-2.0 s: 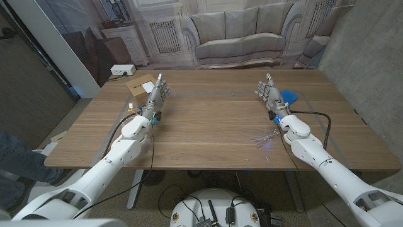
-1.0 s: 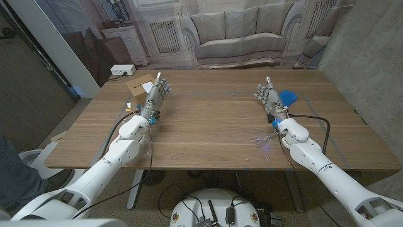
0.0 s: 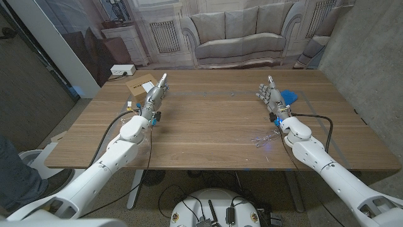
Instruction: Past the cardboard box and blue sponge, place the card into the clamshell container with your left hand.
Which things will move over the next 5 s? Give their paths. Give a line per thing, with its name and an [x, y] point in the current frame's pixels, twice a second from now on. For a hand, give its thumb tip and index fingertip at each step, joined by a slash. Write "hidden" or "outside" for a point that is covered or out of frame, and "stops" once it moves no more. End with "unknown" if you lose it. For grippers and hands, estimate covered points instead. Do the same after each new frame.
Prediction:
left robot hand: [166, 74]/[166, 81] [164, 75]/[162, 79] [164, 77]/[160, 77] [165, 79]/[156, 77] [165, 81]/[154, 78] [165, 83]/[153, 78] [163, 84]/[150, 78] [161, 86]/[148, 78] [160, 88]/[145, 79] [159, 90]/[143, 78] [158, 92]/[142, 78]

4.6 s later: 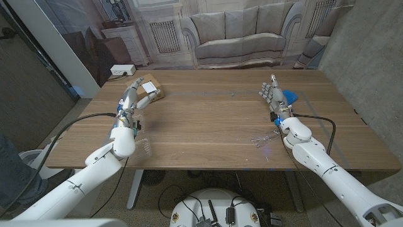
left robot hand: [159, 91]/[142, 78] [158, 93]/[143, 78] [157, 94]/[143, 79] [156, 96]/[143, 79] [156, 95]/[143, 78] [154, 95]/[145, 77] [152, 96]/[144, 79] stops
right robot hand: [273, 74]/[264, 83] [274, 74]/[265, 83] [276, 74]/[266, 82] [277, 73]/[267, 82] [280, 74]/[269, 83] [285, 74]/[273, 81] [289, 73]/[277, 81] [294, 72]/[281, 80] [297, 71]/[284, 79] stops

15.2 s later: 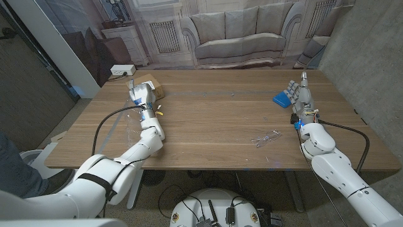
left robot hand: [151, 92]/[147, 86] [151, 92]/[148, 86] [152, 90]/[149, 85] [152, 89]/[150, 85] [152, 88]/[150, 84] [152, 86]/[149, 82] [151, 84]/[148, 80] [151, 81]/[147, 76] stops
right robot hand: [304, 72]/[292, 81] [305, 72]/[292, 81] [306, 72]/[293, 81] [306, 71]/[293, 80] [307, 71]/[293, 80] [309, 71]/[294, 80] [311, 71]/[297, 79] [315, 71]/[300, 78] [319, 71]/[304, 79] [323, 72]/[308, 80] [327, 73]/[311, 81]

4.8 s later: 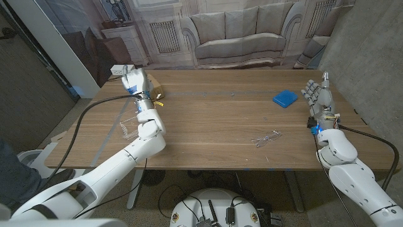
left robot hand: [149, 80]/[145, 74] [150, 83]/[148, 77] [151, 86]/[149, 80] [149, 88]/[150, 82] [147, 90]/[148, 84] [145, 93]/[146, 88] [143, 97]/[144, 92] [141, 101]/[142, 96] [139, 107]/[140, 102] [137, 112]/[138, 107] [136, 117]/[136, 112]
right robot hand: [326, 73]/[310, 81] [329, 74]/[313, 82] [333, 75]/[316, 83] [334, 75]/[318, 84] [334, 76]/[318, 84] stops

